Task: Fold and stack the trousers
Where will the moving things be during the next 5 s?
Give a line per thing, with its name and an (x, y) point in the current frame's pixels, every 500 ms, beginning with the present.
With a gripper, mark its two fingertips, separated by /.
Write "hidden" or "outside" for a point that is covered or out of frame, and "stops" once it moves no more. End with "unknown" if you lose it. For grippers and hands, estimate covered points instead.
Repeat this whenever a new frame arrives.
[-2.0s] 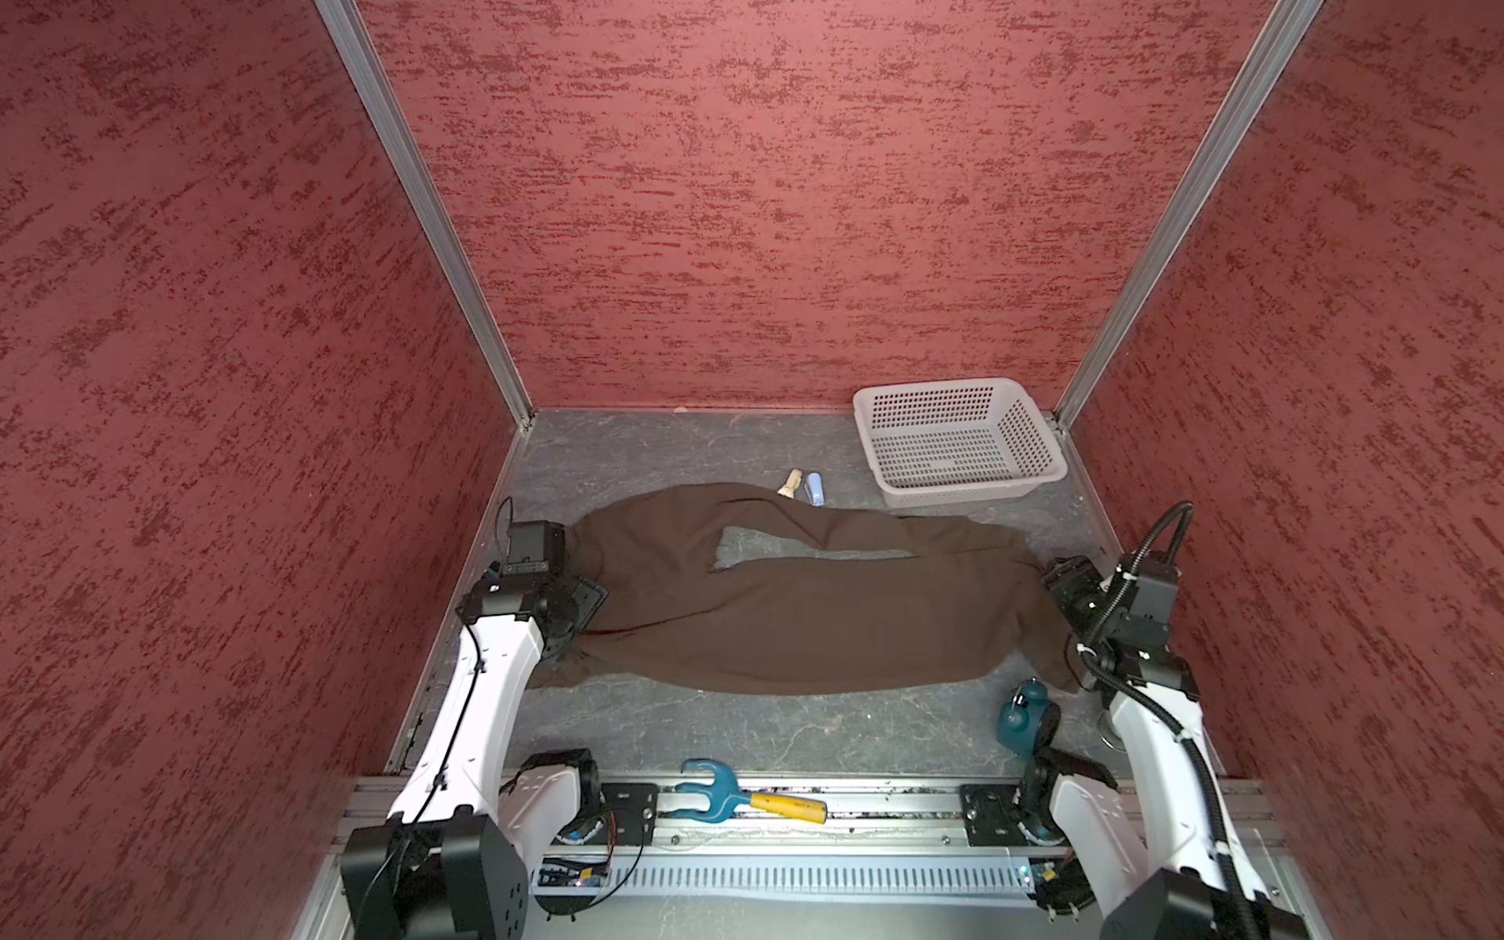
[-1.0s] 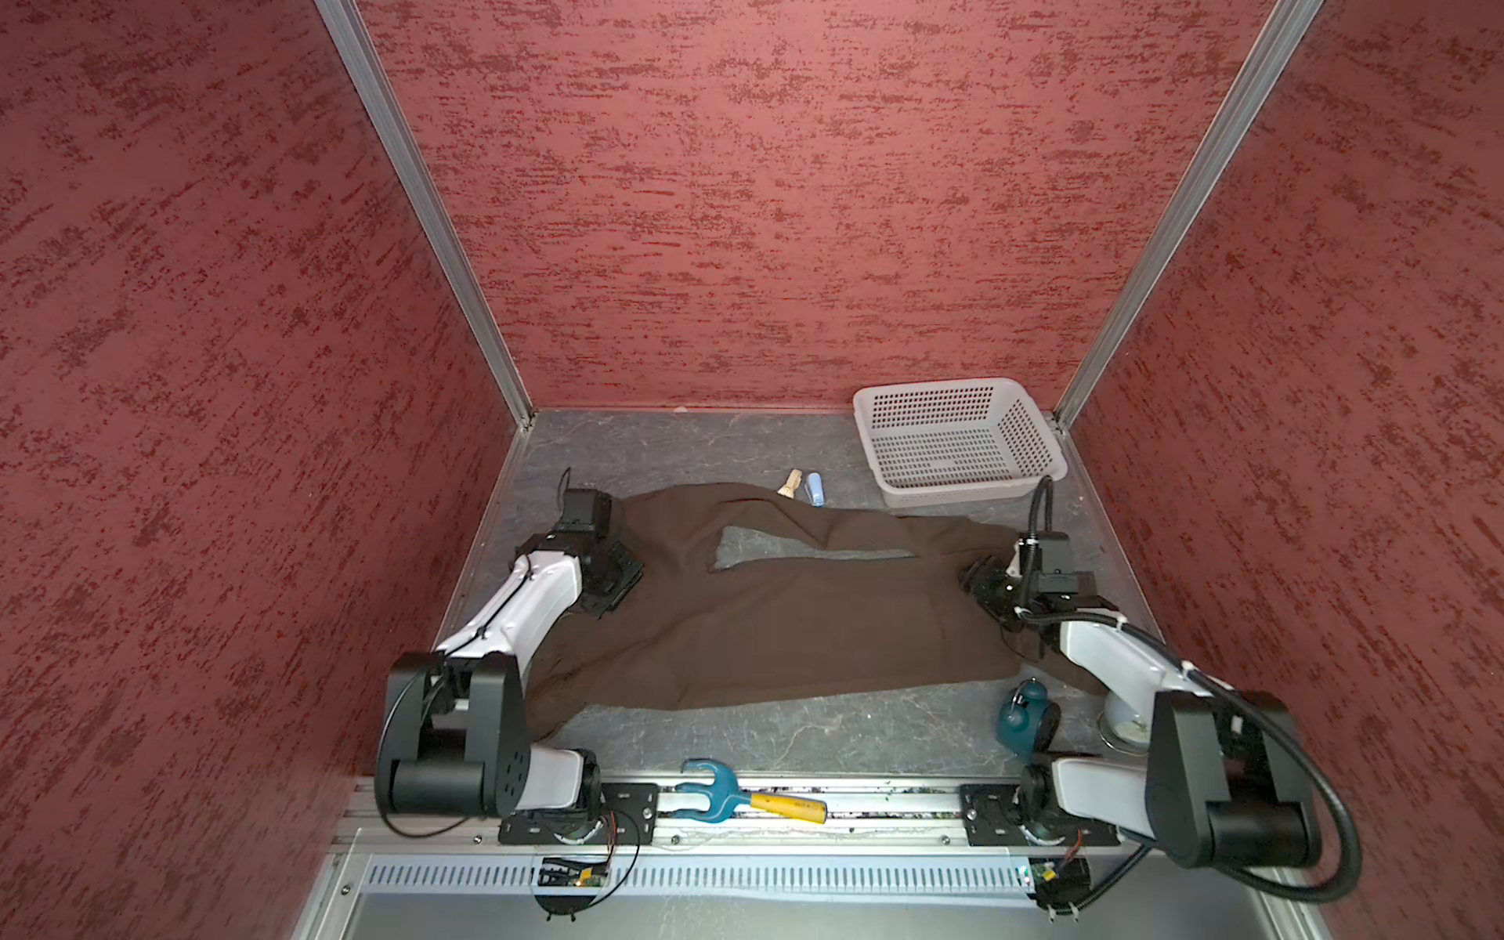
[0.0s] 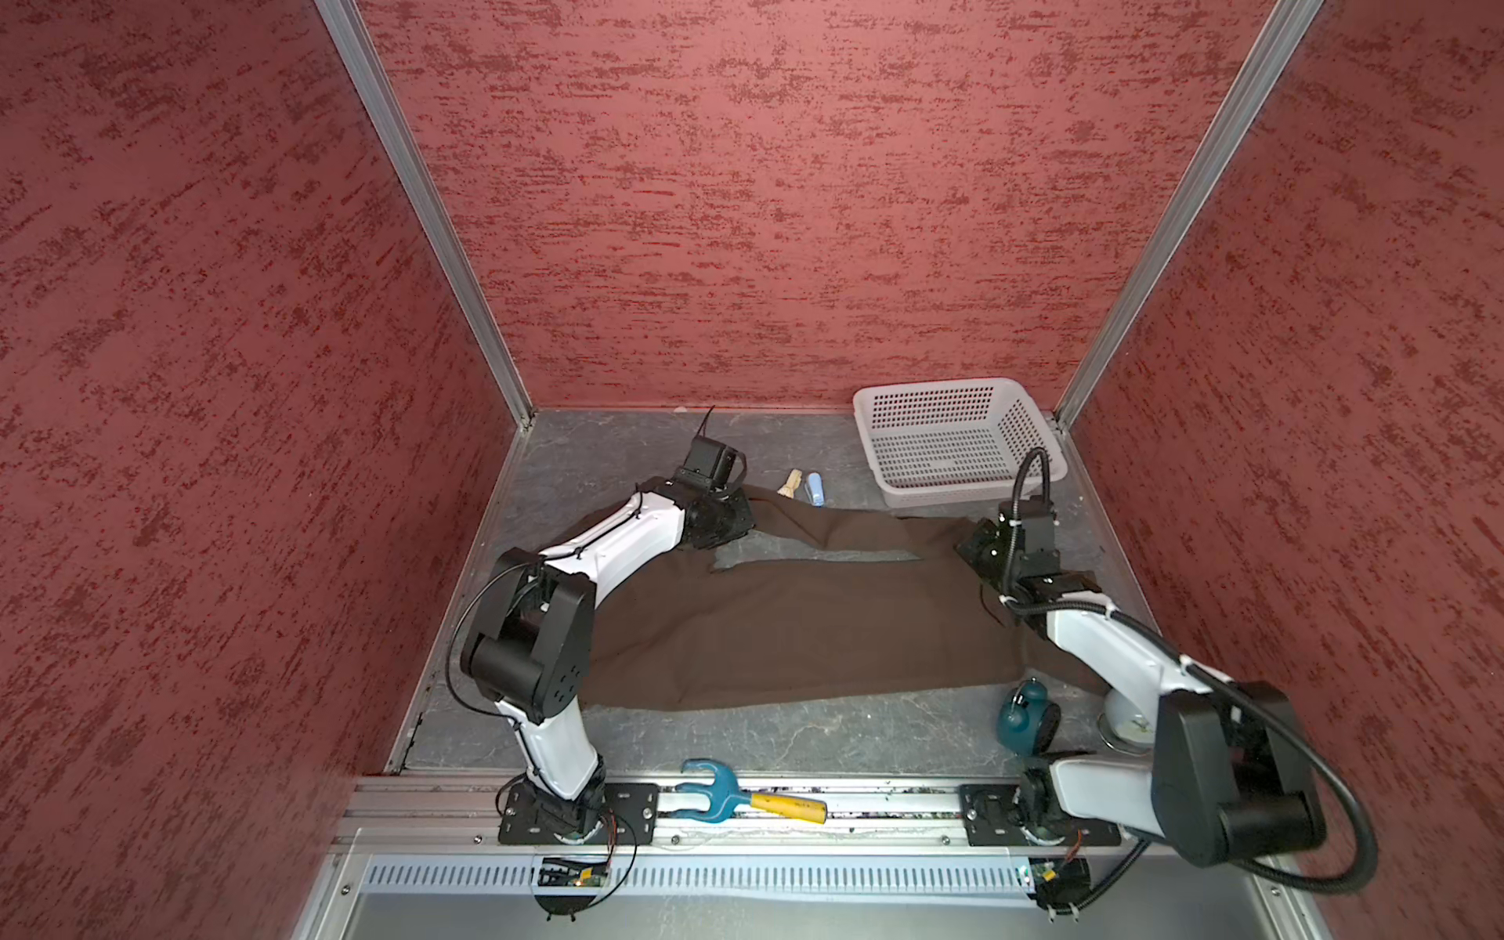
robot's left gripper: (741, 527)/(748, 525) (735, 527)/(765, 517) (724, 544)/(749, 533) (722, 559)/(723, 559) (718, 597)/(718, 597) (680, 621)/(680, 621) (636, 570)/(643, 564) (618, 583)/(640, 558) (614, 581)/(629, 562) (609, 583)/(626, 561) (602, 592)/(621, 570)
robot's right gripper: (963, 534)/(968, 539) (926, 521)/(944, 541) (930, 520)/(931, 521) (965, 488)/(966, 489) (1007, 524)/(1008, 525) (1006, 577)/(1035, 606) (1009, 550)/(1016, 555) (988, 570)/(996, 576) (1057, 531)/(1059, 532) (1068, 568)/(1084, 585) (1008, 549)/(1026, 566)

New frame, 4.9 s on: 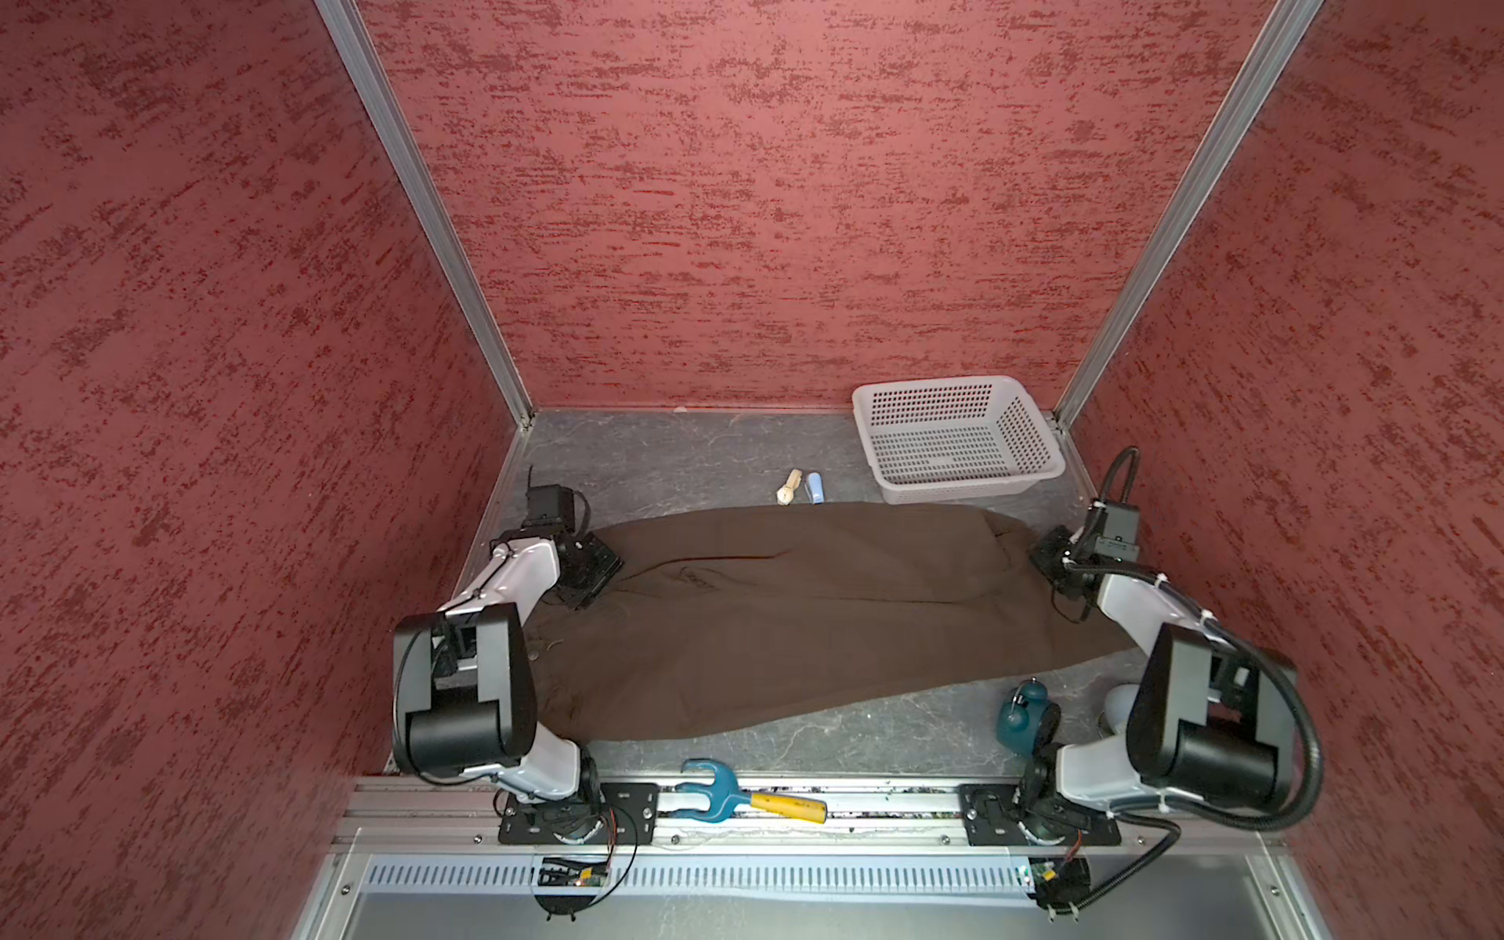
robot's left gripper: (602, 590)/(620, 568) (594, 609)/(616, 585) (591, 647)/(606, 628) (556, 596)/(557, 596) (602, 581)/(626, 560) (665, 589)/(684, 575) (660, 645)/(663, 643) (609, 630)/(642, 606) (578, 629)/(602, 606) stops
robot's right gripper: (1028, 543)/(1043, 560) (981, 563)/(1000, 577) (973, 575)/(991, 588) (983, 604)/(992, 611) (1017, 547)/(1031, 558) (1002, 544)/(1021, 559) (1009, 521)/(1029, 536) (987, 545)/(1011, 561) (1026, 526)/(1027, 527) (1046, 491)/(1082, 517) (1034, 543)/(1063, 569)

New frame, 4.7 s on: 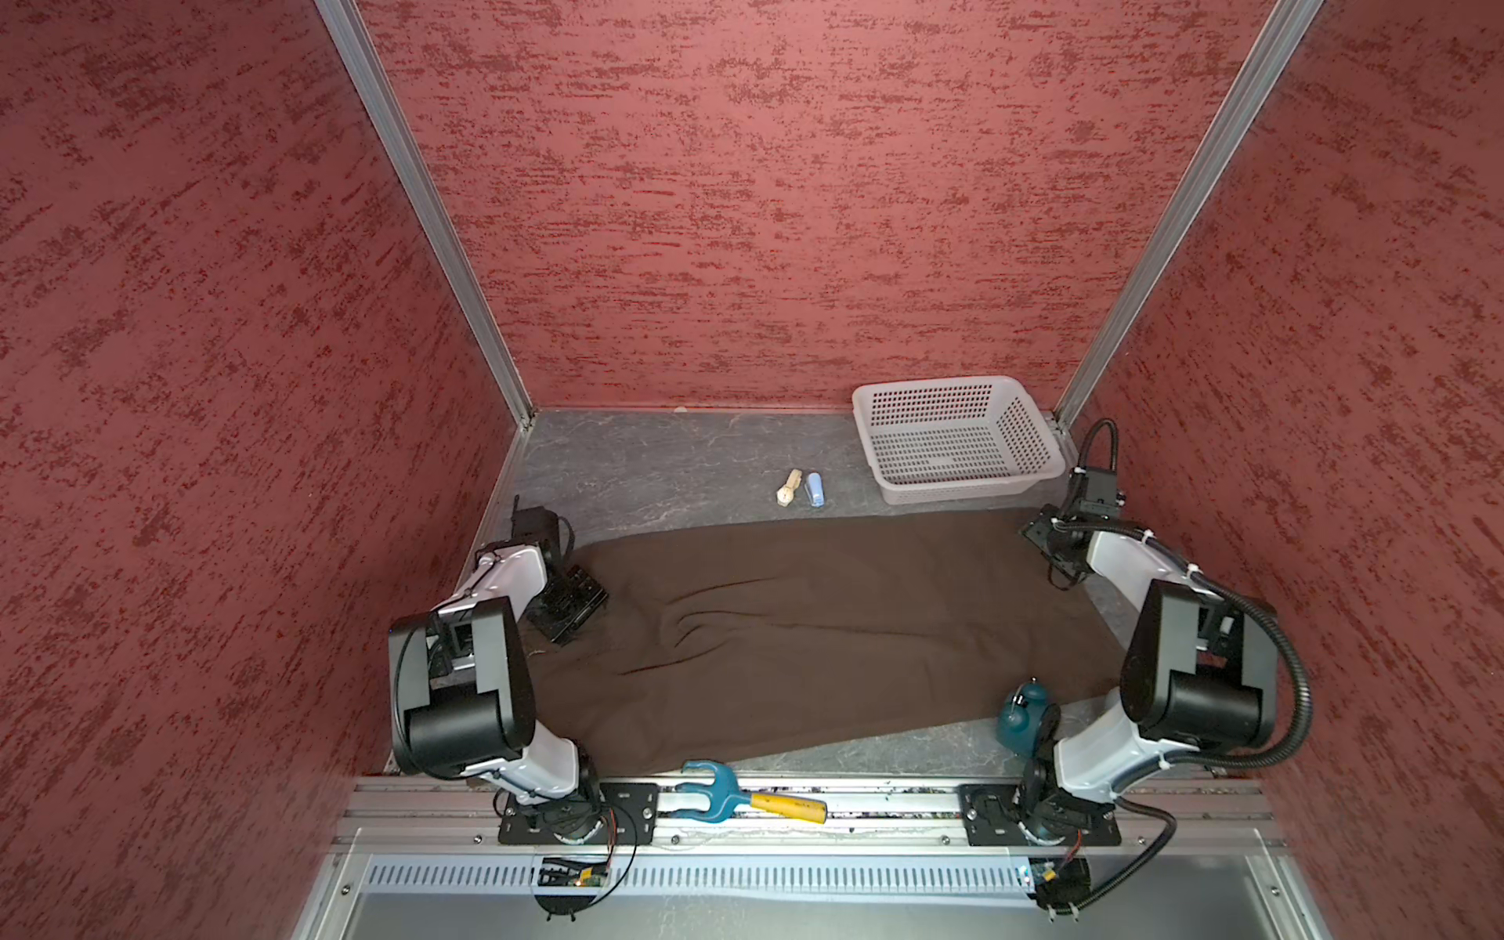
brown trousers: (804, 634) (800, 634) (796, 634) (798, 627) (808, 617) (813, 616) (813, 616) (820, 612) stops
robot's left gripper: (580, 633)/(603, 608) (572, 625)/(599, 599) (567, 602)/(596, 577) (582, 558)/(609, 540) (587, 549)/(615, 531) (588, 554)/(619, 535) (590, 556)/(621, 537) (593, 561)/(624, 541) (591, 570)/(622, 550) (564, 610)/(598, 584) (578, 586)/(578, 585)
robot's right gripper: (1031, 530)/(1064, 559) (1046, 556)/(1058, 567) (1038, 558)/(1046, 566) (1046, 563)/(1057, 574) (1056, 544)/(1068, 556) (1054, 505)/(1072, 522) (1052, 513)/(1053, 514) (1080, 468)/(1082, 469) (1088, 450)/(1089, 451) (1069, 475)/(1084, 489) (1093, 489)/(1117, 513)

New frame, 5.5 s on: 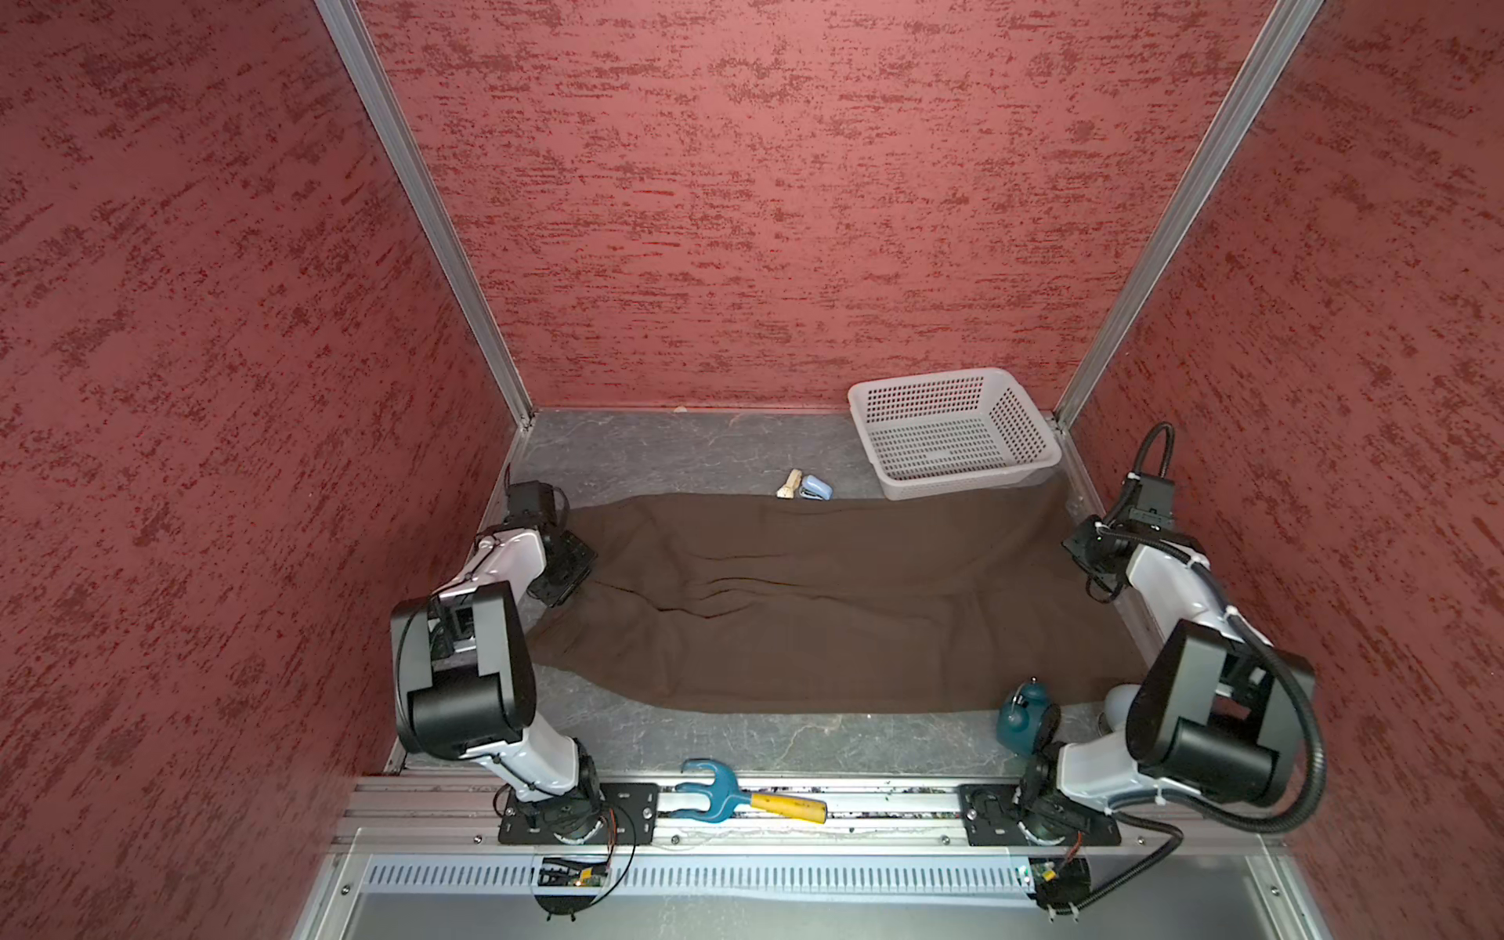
brown trousers: (827, 602) (822, 605) (817, 608) (813, 611) (813, 611) (811, 613) (808, 613) (806, 613) (805, 613) (800, 609) (796, 601)
round white dome-shaped item: (1135, 714) (1135, 714) (1135, 714) (1135, 714) (1135, 714) (1135, 714) (1135, 714) (1135, 714) hidden hidden (1177, 721)
robot's left gripper: (579, 580)/(583, 576) (536, 577)/(539, 573) (534, 572)/(565, 540) (560, 581)/(592, 553) (561, 582)/(594, 554) (566, 584)/(598, 555) (555, 595)/(584, 565) (554, 623)/(584, 590) (556, 629)/(583, 595) (557, 639)/(585, 603) (562, 690)/(599, 643)
robot's right gripper: (1072, 544)/(1097, 567) (1063, 552)/(1087, 575) (1051, 570)/(1065, 583) (1054, 558)/(1061, 564) (1078, 551)/(1079, 552) (1072, 583)/(1089, 599) (1052, 602)/(1071, 625) (1062, 611)/(1098, 668) (1088, 642)/(1106, 682) (1115, 611)/(1115, 613) (1128, 559)/(1128, 561)

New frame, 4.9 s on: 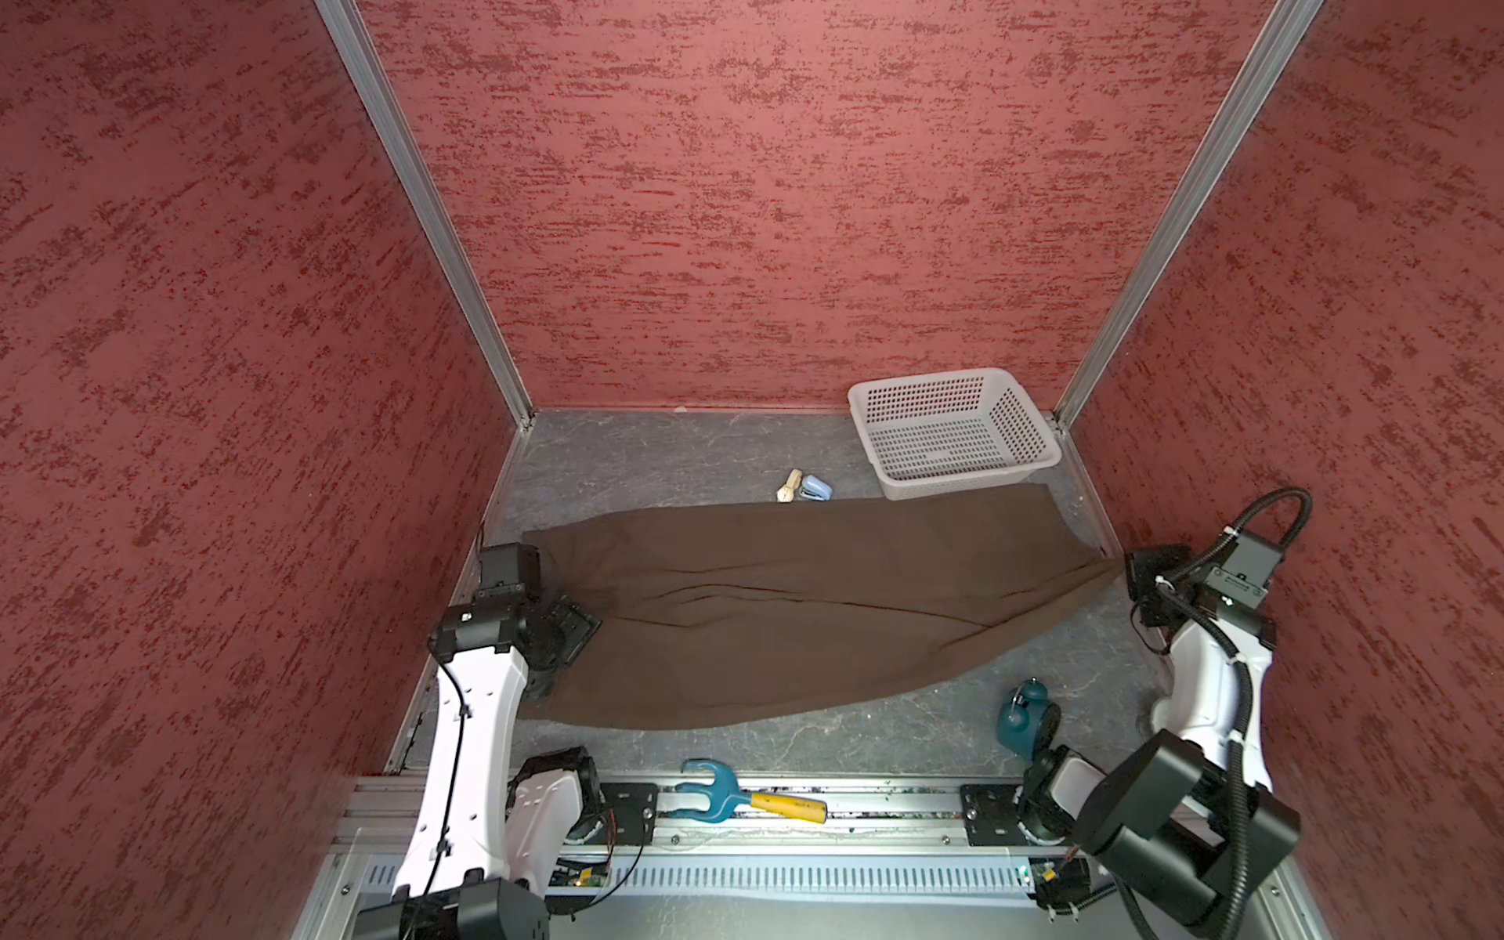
robot's left gripper: (555, 678)/(590, 631) (567, 733)/(620, 687) (589, 733)/(604, 717) (586, 719)/(602, 695) (605, 704)/(606, 703) (527, 621)/(528, 619) (495, 606)/(496, 604) (497, 605)/(498, 603) (516, 639)/(517, 637) (538, 581)/(539, 579) (552, 544)/(554, 542)
robot's right gripper: (1130, 563)/(1130, 565) (1128, 530)/(1128, 532) (1129, 513)/(1129, 514) (1130, 514)/(1130, 516) (1130, 513)/(1130, 515) (1139, 499)/(1139, 501) (1134, 500)/(1135, 502) (1130, 518)/(1131, 520) (1126, 537)/(1127, 539) (1104, 528)/(1105, 529) (1078, 516)/(1078, 517)

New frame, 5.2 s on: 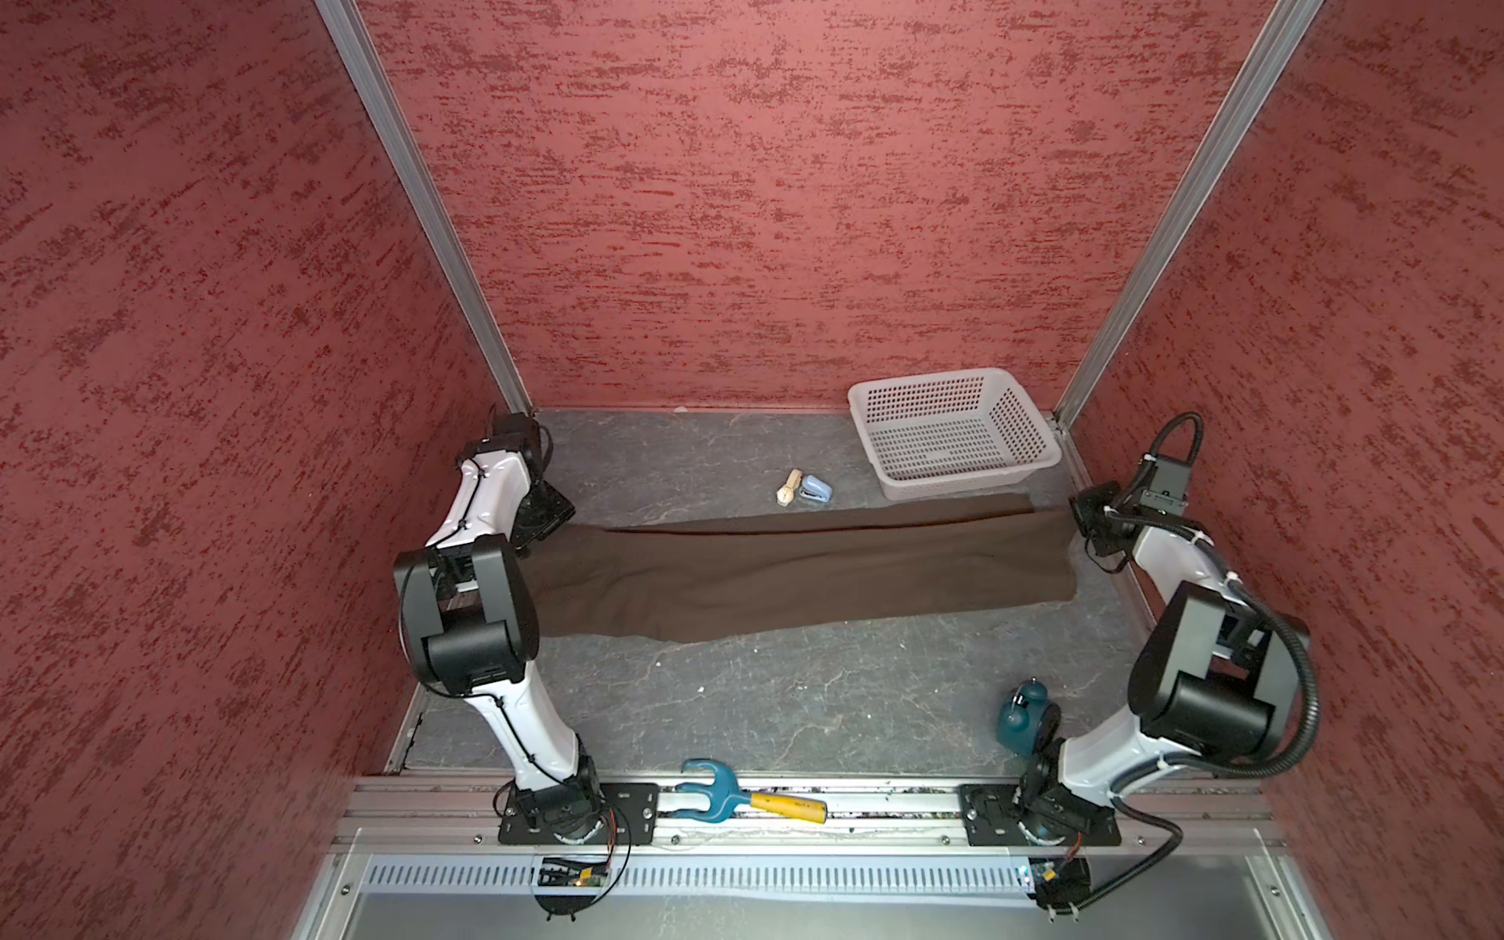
robot's left gripper: (527, 553)/(556, 528) (532, 562)/(564, 536) (544, 599)/(573, 571) (560, 563)/(560, 563) (578, 553)/(579, 553) (600, 572)/(630, 547) (620, 577)/(629, 569) (589, 565)/(590, 564) (585, 564)/(586, 563) (587, 564)/(587, 563) (593, 575)/(594, 574)
robot's right gripper: (1080, 509)/(1081, 511) (1068, 502)/(1069, 504) (1072, 483)/(1091, 506) (1067, 538)/(1084, 553) (1066, 548)/(1084, 564) (1055, 561)/(1074, 578) (1060, 572)/(1081, 592) (1063, 572)/(1083, 590) (1031, 576)/(1048, 592) (1033, 576)/(1034, 577) (1068, 579)/(1069, 580)

